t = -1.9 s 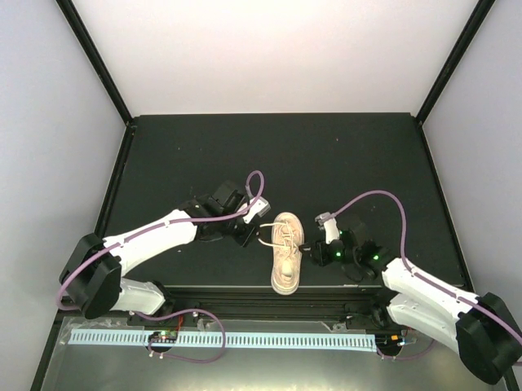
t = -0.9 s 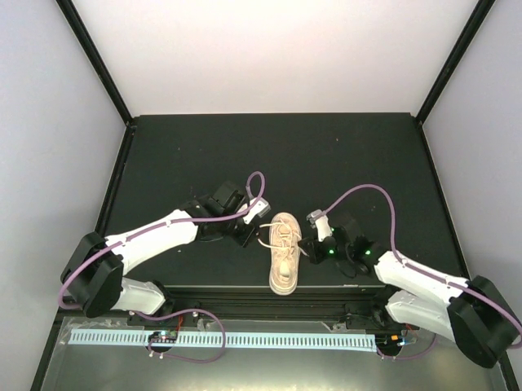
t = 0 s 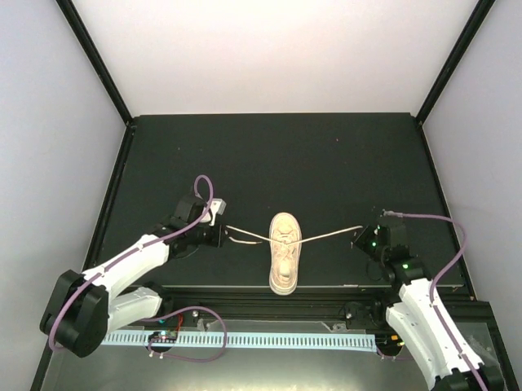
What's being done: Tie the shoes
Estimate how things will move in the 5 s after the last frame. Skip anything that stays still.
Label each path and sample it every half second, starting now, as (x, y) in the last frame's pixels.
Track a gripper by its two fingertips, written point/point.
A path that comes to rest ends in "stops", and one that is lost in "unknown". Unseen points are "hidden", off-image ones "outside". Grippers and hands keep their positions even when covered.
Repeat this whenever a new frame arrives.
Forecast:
left gripper: (227, 232)/(227, 235) (219, 239)/(219, 241) (236, 243)/(235, 246) (253, 247)/(251, 251) (264, 252)/(261, 255) (269, 255)/(267, 258) (267, 251)/(265, 255) (272, 244)/(270, 248) (280, 242)/(278, 244) stops
right gripper: (354, 237)/(354, 240) (362, 247)/(362, 250) (360, 242)/(360, 246) (358, 238)/(358, 241) (356, 235)/(356, 239) (355, 235)/(355, 238) (354, 234)/(354, 237) (320, 206)/(320, 210) (299, 197)/(299, 203) (294, 222)/(294, 227) (283, 237)/(284, 241)

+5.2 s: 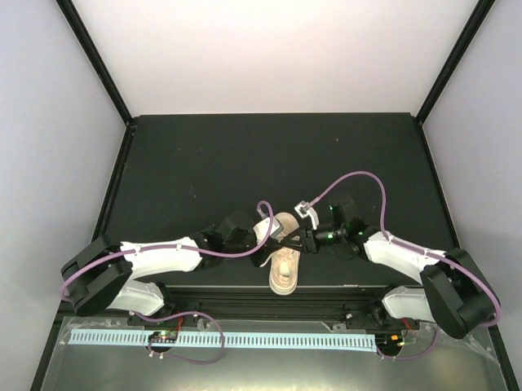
left gripper: (283, 244)/(281, 247) (283, 244)/(281, 247) (282, 243)/(280, 246) (273, 238)/(272, 240) (265, 233)/(263, 237) (256, 229)/(254, 233) (256, 229)/(254, 233) (257, 228)/(254, 233) (255, 229)/(253, 234) (256, 255)/(254, 258) (307, 268)/(306, 271)
right gripper: (281, 240)/(281, 244) (280, 240)/(280, 244) (279, 241)/(280, 243) (280, 238)/(281, 240) (280, 238)/(281, 240) (280, 238)/(281, 240) (280, 238)/(281, 240) (280, 238)/(281, 240) (280, 237)/(281, 239) (281, 231)/(282, 233) (281, 231)/(282, 233)

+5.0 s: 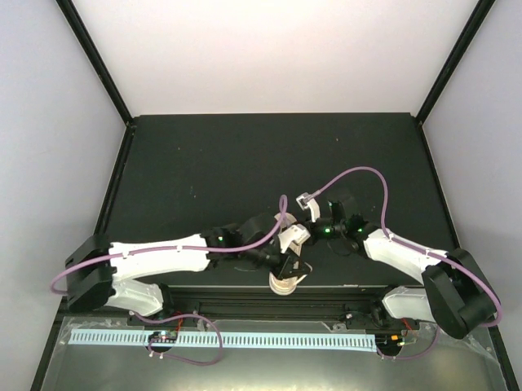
left gripper: (311, 269)/(309, 271) (301, 261)/(299, 265) (277, 240)/(275, 244) (278, 242)/(276, 246) (281, 239)/(280, 243) (281, 238)/(280, 240) (281, 237)/(281, 240) (281, 237)/(281, 239) (281, 238)/(280, 240) stops
right gripper: (281, 231)/(282, 233) (281, 231)/(282, 233) (280, 232)/(281, 234) (280, 233)/(281, 236) (280, 235)/(281, 237) (283, 241)/(283, 244) (290, 259)/(291, 262) (290, 272)/(291, 275) (293, 274)/(294, 277) (293, 276)/(294, 279) (296, 268)/(296, 271)

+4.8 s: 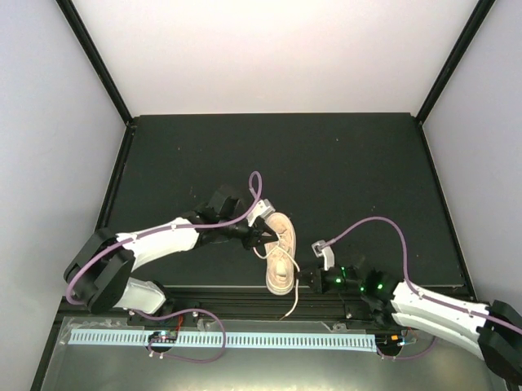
left gripper: (278, 238)/(277, 240) (278, 247)/(277, 249) (277, 269)/(275, 271) (270, 267)/(269, 270) (265, 253)/(263, 259) (270, 249)/(268, 253) (272, 251)/(271, 254) (279, 246)/(278, 249) (276, 246)/(276, 248) (273, 245)/(272, 248) (272, 243)/(271, 246)
right gripper: (296, 275)/(297, 277) (294, 257)/(295, 260) (282, 248)/(283, 251) (280, 251)/(281, 254) (281, 254)/(282, 257) (284, 258)/(285, 260) (285, 258)/(285, 261) (290, 251)/(291, 254) (281, 250)/(282, 253) (276, 246)/(277, 249) (274, 242)/(275, 245)

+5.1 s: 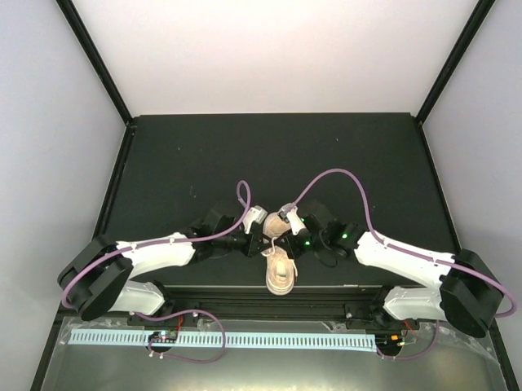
left gripper: (272, 243)/(271, 246) (272, 244)/(270, 249) (271, 248)/(269, 252) (268, 256)/(267, 260) (269, 264)/(267, 267) (269, 269)/(267, 272) (264, 255)/(262, 260) (264, 248)/(262, 254) stops
right gripper: (274, 241)/(275, 244) (279, 246)/(280, 248) (288, 259)/(289, 262) (294, 265)/(295, 268) (288, 250)/(289, 253) (283, 248)/(284, 250) (282, 250)/(283, 252) (282, 251)/(283, 253) (282, 249)/(282, 251) (281, 245)/(281, 248) (272, 243)/(273, 246)

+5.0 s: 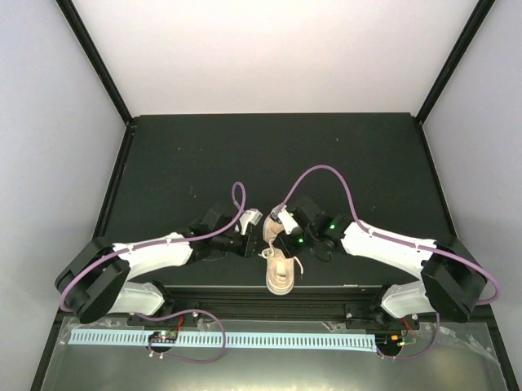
left gripper: (265, 246)/(263, 253) (270, 243)/(268, 248) (273, 246)/(272, 249) (269, 243)/(268, 248) (264, 241)/(263, 247) (266, 243)/(265, 248) (271, 240)/(269, 245) stops

